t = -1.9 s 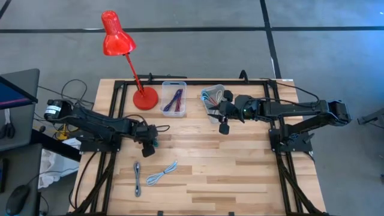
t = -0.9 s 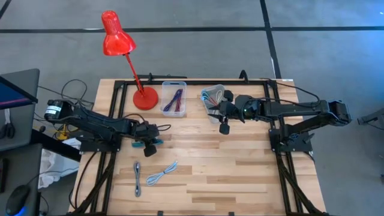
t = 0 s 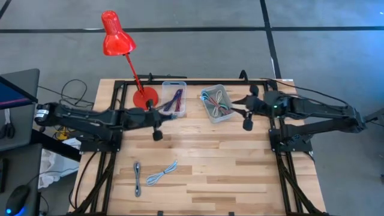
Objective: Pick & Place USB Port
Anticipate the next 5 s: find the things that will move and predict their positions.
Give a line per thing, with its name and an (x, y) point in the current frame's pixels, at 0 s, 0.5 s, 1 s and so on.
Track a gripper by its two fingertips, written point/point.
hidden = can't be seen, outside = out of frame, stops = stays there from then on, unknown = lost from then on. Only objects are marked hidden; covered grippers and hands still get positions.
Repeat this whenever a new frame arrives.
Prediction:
teal coiled cable: (166, 118) (173, 96) (171, 96) (172, 98) (172, 98) stops
robot's left gripper: (171, 117)/(171, 117) (177, 91)/(177, 91) (176, 89)/(176, 89) (176, 91)/(176, 91) (176, 90)/(176, 90) (175, 89)/(176, 90) (177, 97)/(178, 99) (176, 123)/(177, 125) (171, 146)/(172, 148) (166, 160)/(167, 162) (171, 164)/(172, 166)
robot's right gripper: (231, 108)/(232, 103) (240, 106)/(241, 101) (245, 107)/(245, 102) (252, 110)/(253, 106) (259, 109)/(261, 104) stops

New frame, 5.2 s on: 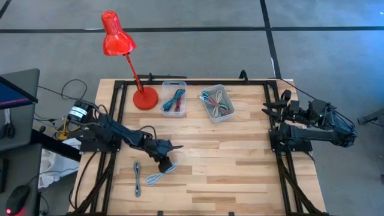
light blue coiled cable: (161, 174) (161, 174) (161, 174) (169, 168) (185, 150) (194, 134) (199, 125) (199, 120) (200, 117) stops
robot's left gripper: (171, 165)/(171, 167) (170, 168)/(171, 170) (171, 169)/(171, 170) (177, 164)/(177, 164) (194, 148)/(194, 148) (201, 128)/(201, 128) (202, 121)/(202, 121) (202, 118)/(202, 118) (202, 113)/(202, 113) stops
robot's right gripper: (259, 110)/(260, 105) (259, 110)/(260, 105) (259, 110)/(260, 105) (259, 110)/(260, 105) (259, 110)/(260, 105) (256, 112)/(257, 107) (236, 116)/(236, 110) (220, 119)/(220, 110) (210, 119)/(210, 113) (195, 123)/(196, 114) (194, 119)/(194, 118)

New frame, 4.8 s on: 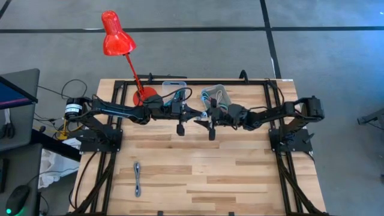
light blue coiled cable: (202, 116) (202, 115) (203, 113) (209, 106) (215, 103) (217, 102) stops
robot's left gripper: (202, 113)/(202, 113) (202, 112)/(202, 113) (192, 110)/(192, 111) (187, 115)/(187, 115) (176, 114)/(176, 114) (171, 116)/(171, 116) (171, 116)/(171, 116) (170, 122)/(170, 122) (169, 125)/(169, 126) stops
robot's right gripper: (194, 121)/(194, 116) (194, 118)/(194, 118) (194, 115)/(194, 115) (203, 106)/(203, 106) (212, 103)/(212, 103) (214, 104)/(214, 102) (217, 96)/(219, 93) (218, 100)/(220, 95) (221, 109)/(223, 103) stops

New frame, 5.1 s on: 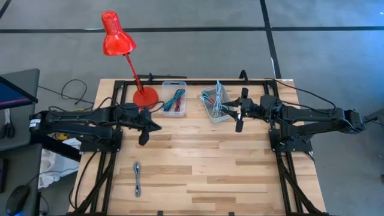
robot's left gripper: (162, 128)/(162, 128) (146, 130)/(146, 131) (143, 130)/(143, 131) (140, 126)/(140, 127) (153, 113)/(153, 114) (155, 146)/(155, 146) (145, 165)/(146, 165) (143, 167)/(143, 167) (137, 161)/(139, 163) (132, 162)/(135, 165) (131, 163)/(134, 166)

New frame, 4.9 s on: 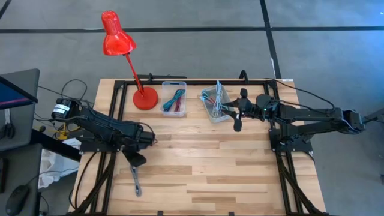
robot's left gripper: (129, 162)/(132, 166) (133, 162)/(135, 166) (130, 166)/(131, 168) (134, 167)/(134, 167) (160, 148)/(160, 148) (156, 145)/(156, 145) (146, 151)/(148, 153) (138, 154)/(140, 157) (140, 156)/(143, 159) (141, 156)/(144, 159) (140, 161)/(142, 163)

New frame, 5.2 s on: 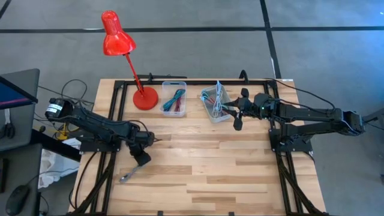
grey bundled cable: (134, 171) (148, 156) (166, 137) (171, 109) (170, 93) (175, 98) stops
robot's left gripper: (142, 161)/(142, 162) (156, 154)/(156, 155) (165, 132)/(165, 132) (169, 105)/(169, 105) (168, 89)/(168, 89) (175, 92)/(175, 92) (175, 90)/(175, 90) (174, 88)/(175, 89) (173, 90)/(173, 90) (169, 108)/(169, 109) (164, 120)/(164, 121)
robot's right gripper: (222, 109)/(224, 105) (222, 109)/(224, 105) (223, 109)/(224, 105) (226, 104)/(228, 99) (229, 101)/(231, 97) (229, 100)/(231, 96) (229, 100)/(231, 96) (229, 100)/(231, 96) (239, 104)/(240, 99) (247, 109)/(248, 104) (245, 114)/(246, 109)

